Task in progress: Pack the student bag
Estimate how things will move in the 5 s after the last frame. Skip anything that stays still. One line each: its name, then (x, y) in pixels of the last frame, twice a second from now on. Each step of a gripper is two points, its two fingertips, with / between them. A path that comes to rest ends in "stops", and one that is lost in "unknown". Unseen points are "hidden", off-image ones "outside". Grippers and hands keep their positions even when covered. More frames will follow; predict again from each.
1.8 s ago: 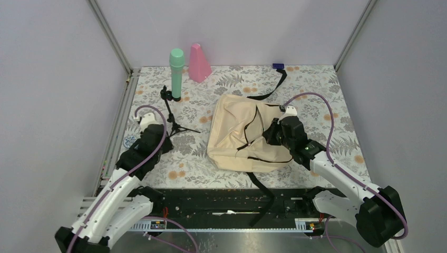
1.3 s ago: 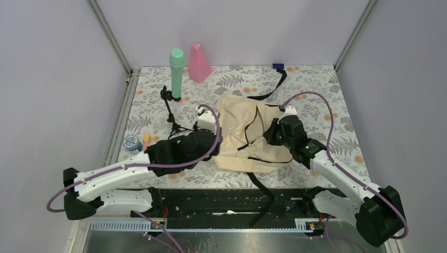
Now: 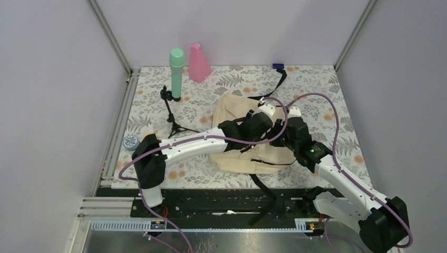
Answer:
robot's left gripper: (249, 127)/(256, 131) (250, 129)/(258, 134) (245, 127)/(262, 138) (248, 127)/(265, 139) (252, 126)/(270, 140) (244, 132)/(260, 147) (242, 138)/(255, 150) (245, 133)/(255, 140) (240, 122)/(251, 127) (247, 124)/(256, 128) (249, 127)/(249, 127)

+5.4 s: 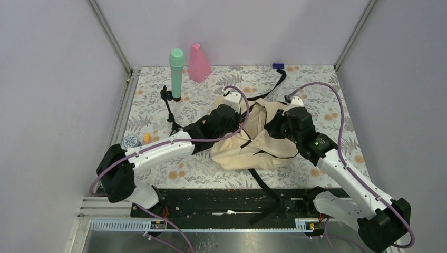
robot's left gripper: (241, 118)/(241, 118) (239, 117)/(241, 118) (217, 121)/(235, 126) (176, 147)/(196, 142) (135, 149)/(150, 133) (126, 149)/(140, 134) (124, 152)/(138, 138) (129, 149)/(139, 140) (130, 138)/(141, 129) (159, 137)/(173, 134) (198, 142)/(211, 148)

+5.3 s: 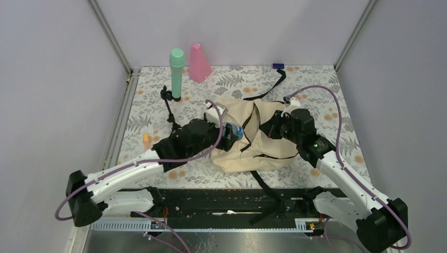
blue jar with patterned lid: (234, 132) (255, 116) (254, 121) (254, 125) (255, 126) hidden hidden hidden (247, 128) stops
robot's left gripper: (226, 129)/(238, 136) (248, 114)/(259, 120) (248, 117)/(259, 122) (246, 124)/(257, 130) (248, 123)/(259, 132) (244, 123)/(254, 134) (242, 120)/(256, 136) (240, 114)/(257, 130) (226, 120)/(239, 124) (237, 121)/(247, 123) (237, 123)/(247, 125)

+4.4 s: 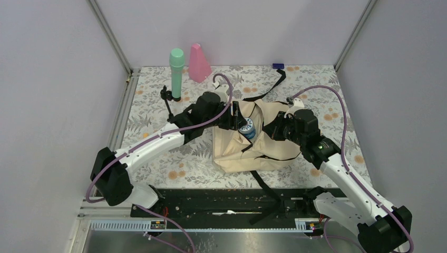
blue jar with patterned lid: (247, 128) (247, 128) (249, 128) (253, 129) (256, 129) hidden hidden (254, 133) stops
robot's left gripper: (236, 121)/(246, 122) (237, 123)/(247, 124) (240, 124)/(249, 126) (248, 125)/(257, 129) (249, 124)/(258, 129) (248, 126)/(257, 132) (245, 125)/(261, 137) (238, 122)/(255, 130) (237, 120)/(245, 122) (238, 133)/(243, 134) (241, 133)/(246, 134)

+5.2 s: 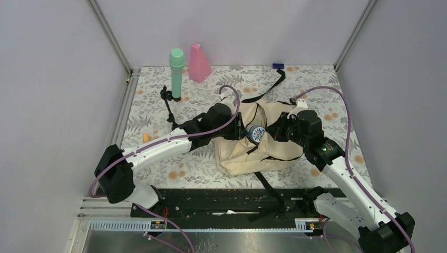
beige backpack: (257, 138) (257, 138) (257, 138) (257, 138) (257, 138) (257, 138) (255, 138) (251, 138) stops
blue jar with patterned lid: (256, 134) (255, 134) (253, 131) (251, 130) (251, 130) (250, 131) (245, 127) (242, 124) (242, 124) (244, 127) (246, 129)
robot's left gripper: (242, 133)/(248, 134) (243, 133)/(244, 133) (243, 126)/(244, 127) (241, 116)/(244, 118) (240, 106)/(253, 110) (235, 113)/(250, 120) (234, 116)/(235, 116) (232, 116)/(232, 116) (235, 111)/(236, 111) (231, 101)/(245, 107) (241, 128)/(251, 143)

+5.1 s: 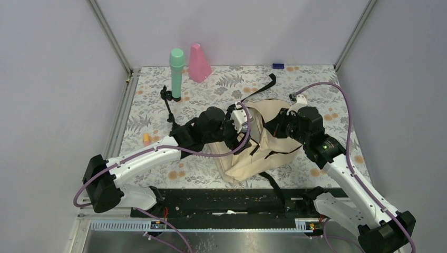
robot's left gripper: (242, 128)/(251, 144) (250, 133)/(254, 151) (252, 142)/(253, 145) (256, 144)/(256, 144) (258, 141)/(258, 142) (247, 119)/(254, 142) (208, 117)/(227, 129) (170, 134)/(190, 134) (142, 142)/(162, 134) (141, 147)/(158, 139) (147, 146)/(160, 139)

